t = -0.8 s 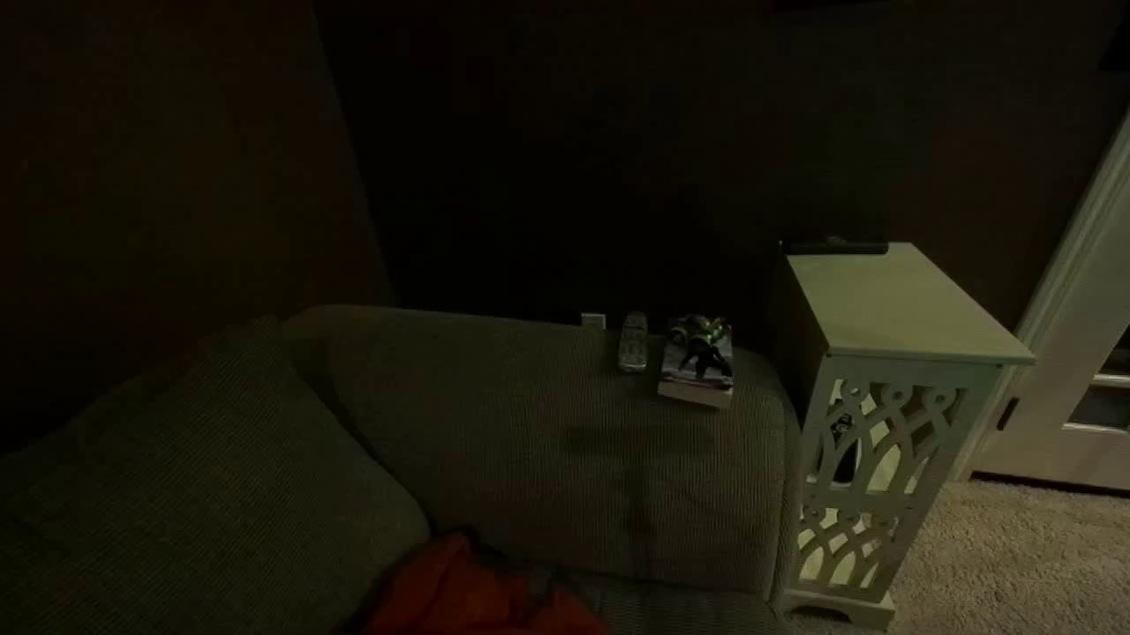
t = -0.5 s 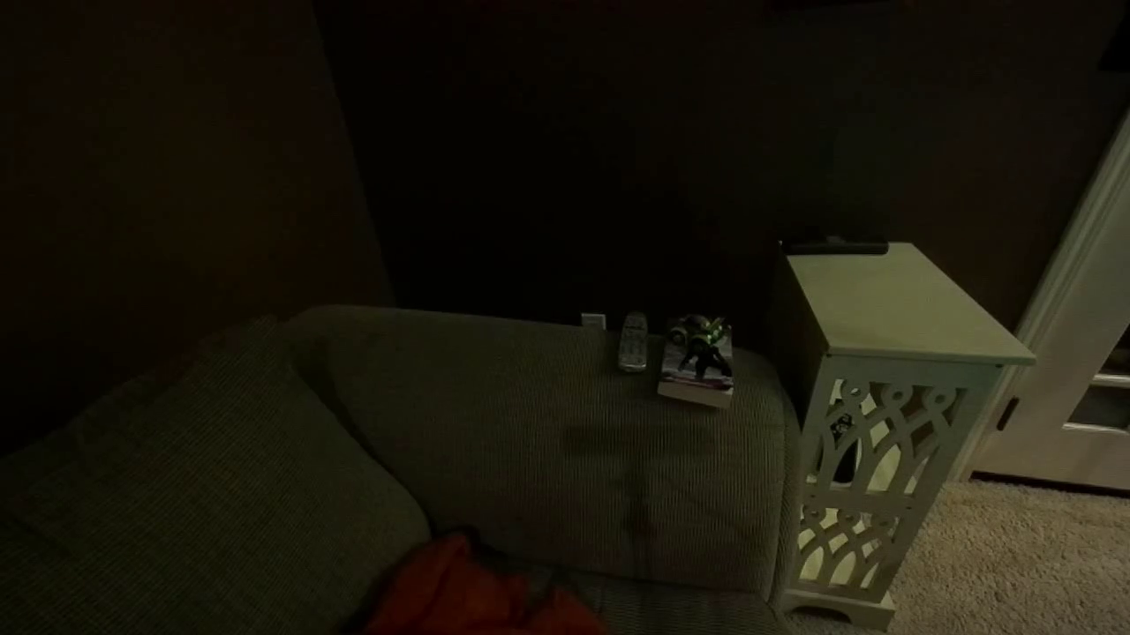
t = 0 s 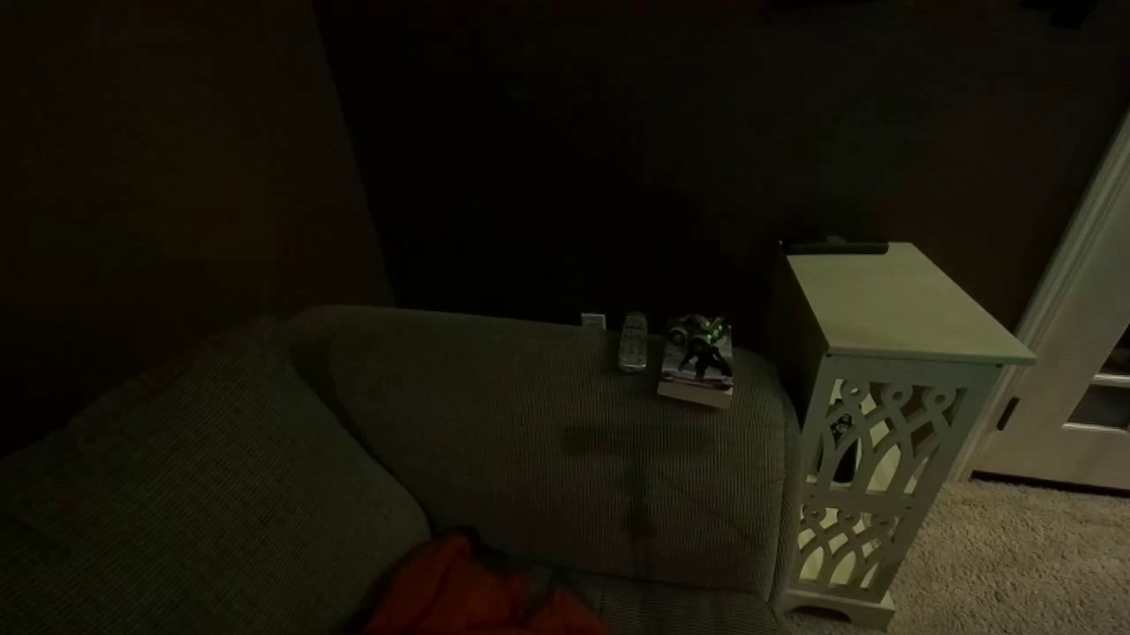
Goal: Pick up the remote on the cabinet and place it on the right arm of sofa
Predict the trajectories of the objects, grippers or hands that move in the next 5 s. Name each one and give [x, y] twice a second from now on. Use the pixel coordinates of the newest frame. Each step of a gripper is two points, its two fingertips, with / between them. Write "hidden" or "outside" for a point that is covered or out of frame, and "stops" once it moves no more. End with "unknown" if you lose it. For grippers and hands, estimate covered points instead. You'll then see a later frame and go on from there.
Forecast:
gripper: [1057, 26]/[1030, 12] outside/[1024, 7] [1075, 7]/[1024, 17] outside [1016, 83]/[1012, 73] [982, 84]/[979, 82] [910, 141]/[913, 156] [873, 199]/[875, 215] [860, 200]/[865, 219] [845, 226]/[859, 246] [835, 228]/[852, 248]

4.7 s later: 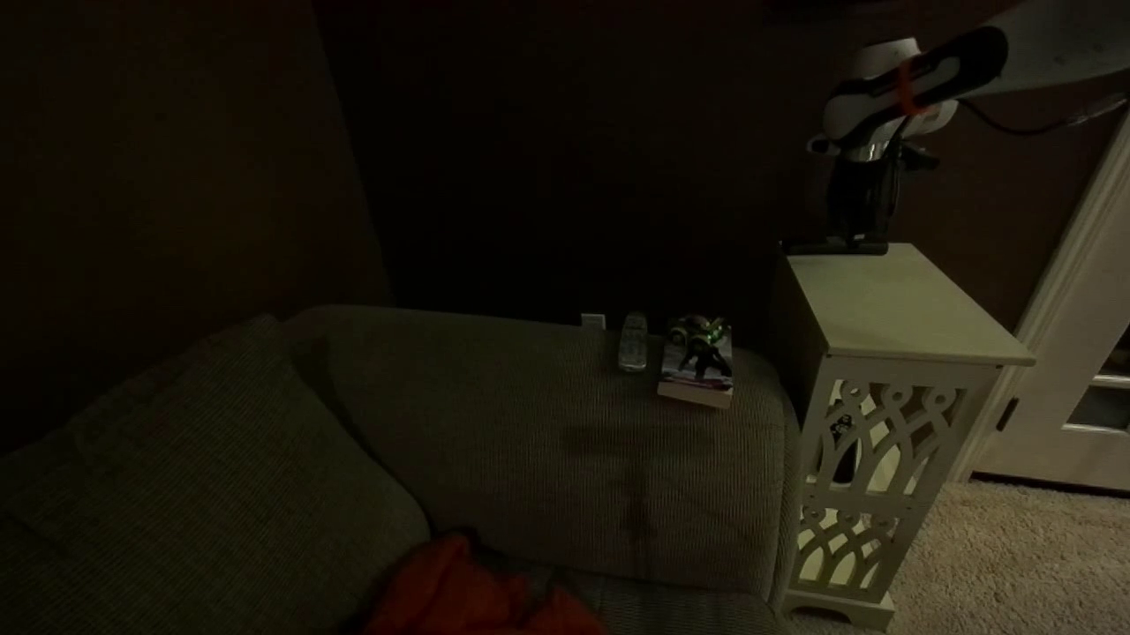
black remote: [833, 247] [832, 249] [830, 251] [801, 249] [752, 252] [739, 260] [663, 305] [623, 322] [599, 324] [580, 336] [581, 342]
gripper: [839, 228]/[856, 247] [836, 234]/[852, 253] [838, 244]/[848, 255] [803, 247]/[817, 254] [741, 255]/[763, 258] [727, 263]/[751, 265] [647, 300]/[675, 300] [633, 302]/[662, 300] [592, 302]/[620, 302] [564, 325]/[592, 326] [576, 321]/[603, 323]

